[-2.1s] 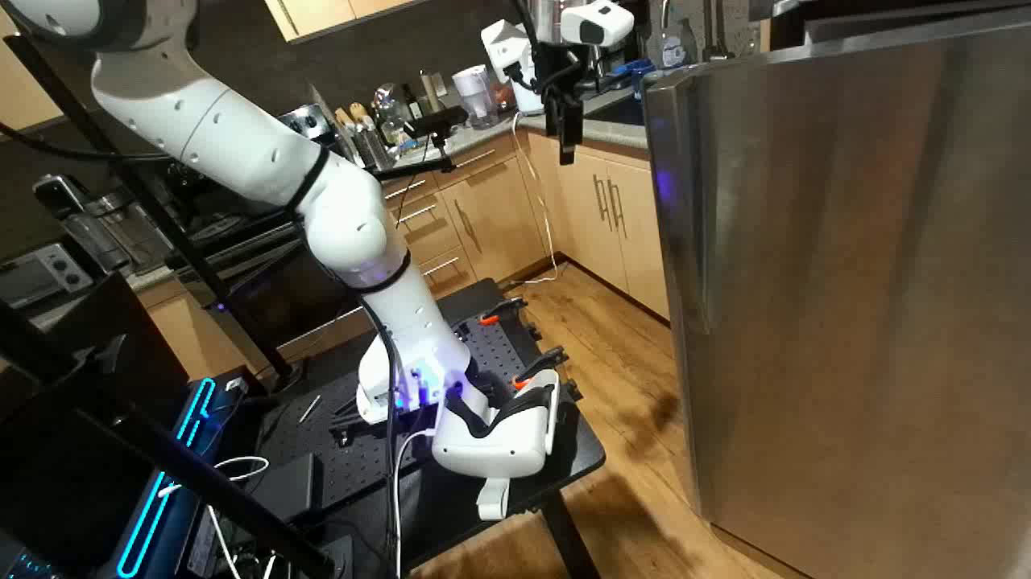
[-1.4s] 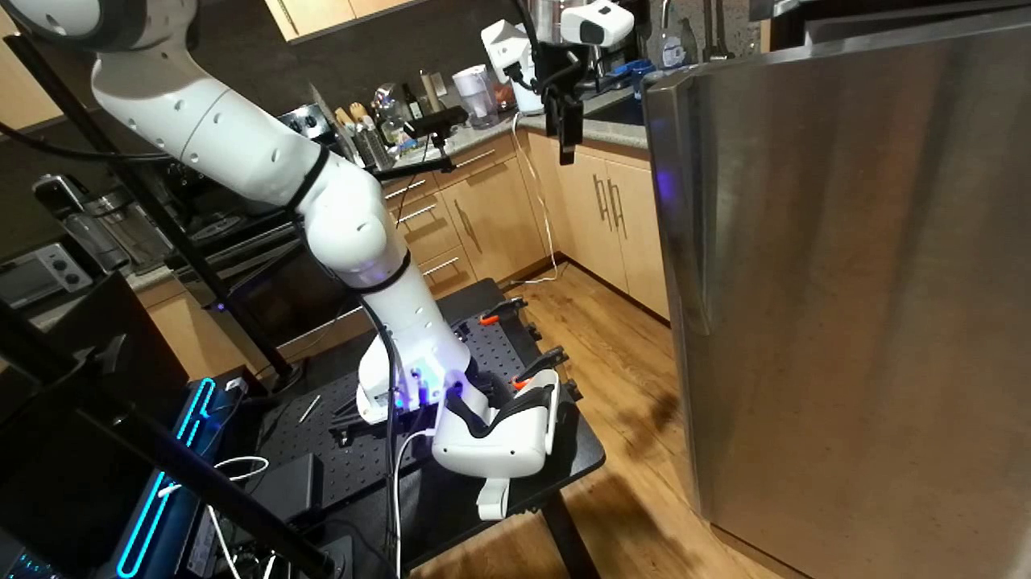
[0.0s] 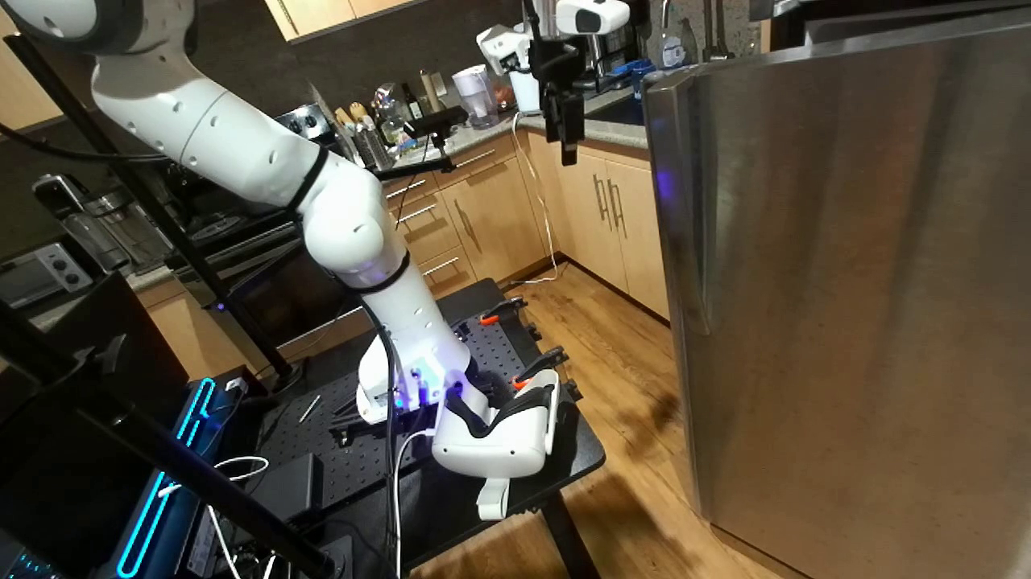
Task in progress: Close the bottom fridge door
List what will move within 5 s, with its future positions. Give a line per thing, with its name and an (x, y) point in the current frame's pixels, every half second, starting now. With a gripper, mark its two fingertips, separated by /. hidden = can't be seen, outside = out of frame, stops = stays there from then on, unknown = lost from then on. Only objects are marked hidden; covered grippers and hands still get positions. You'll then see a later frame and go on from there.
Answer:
stainless steel fridge door: (857, 309) (857, 309) (857, 309) (857, 309) (857, 309) (858, 308) (863, 305) (870, 300) (876, 296) stops
gripper: (570, 163)/(554, 142) (562, 168)/(545, 149) (558, 189)/(545, 173) (599, 164)/(595, 163) (646, 113)/(646, 113) (663, 108)/(663, 108) (667, 102)/(667, 102) (665, 107)/(665, 107) (680, 81)/(680, 81) (692, 66)/(691, 66) (697, 82)/(697, 82)

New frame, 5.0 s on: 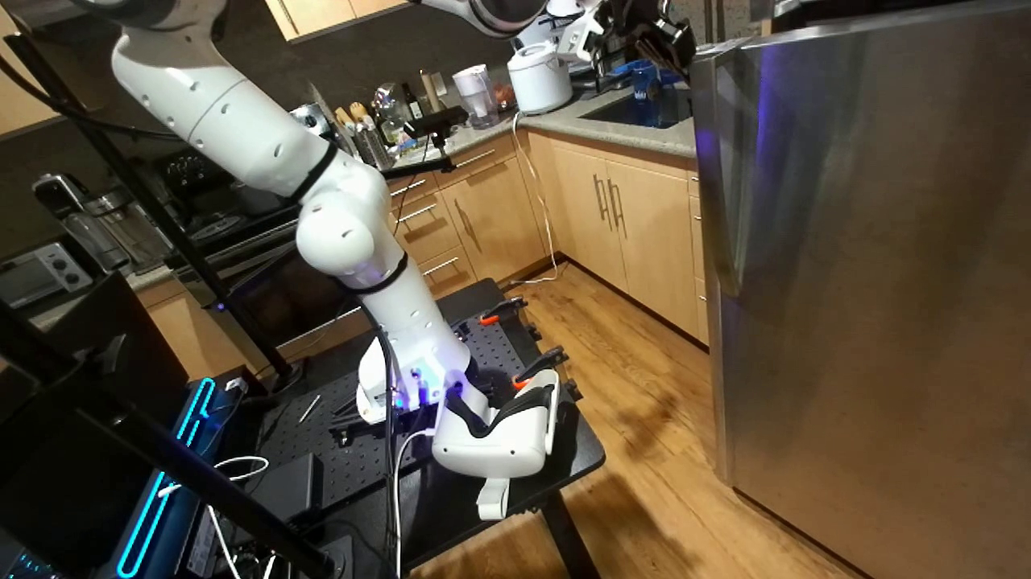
stainless steel fridge door: (881, 293) (886, 290) (893, 285) (896, 283) (897, 282) stops
gripper: (697, 82)/(697, 82) (710, 73)/(710, 73) (729, 59)/(728, 59) (739, 53)/(739, 53) (738, 53)/(738, 53) (738, 53)/(738, 53) (743, 49)/(743, 49) (747, 44)/(747, 44) (747, 43)/(747, 43) (748, 44)/(744, 44) (738, 35)/(738, 35)

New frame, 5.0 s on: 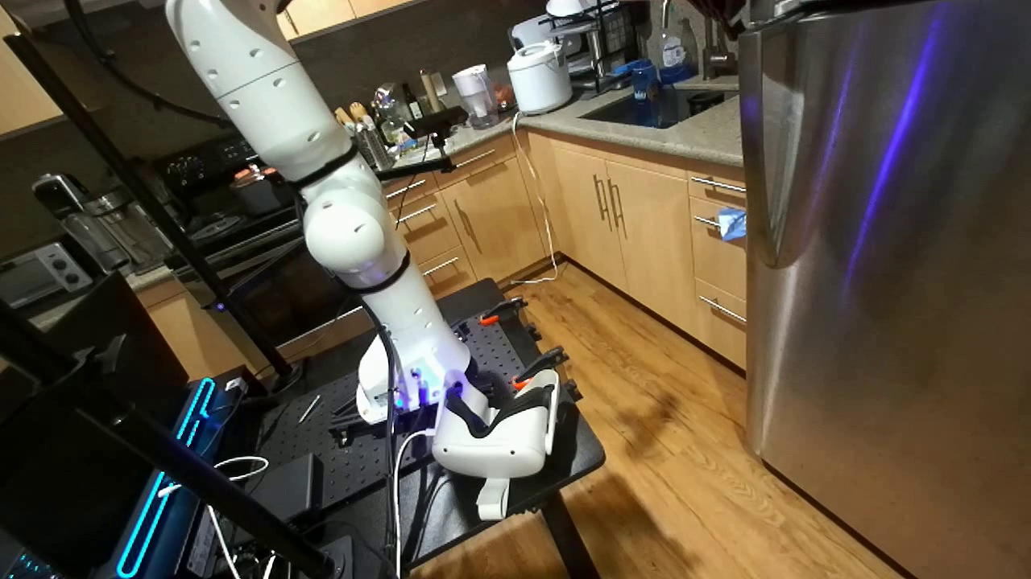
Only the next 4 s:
gripper: (738, 35)/(738, 35) (714, 58)/(714, 58) (714, 59)/(713, 59) (739, 46)/(739, 46) (749, 55)/(749, 55) (756, 53)/(755, 53) (762, 52)/(753, 52) (764, 48)/(732, 52) (700, 58)/(666, 63)

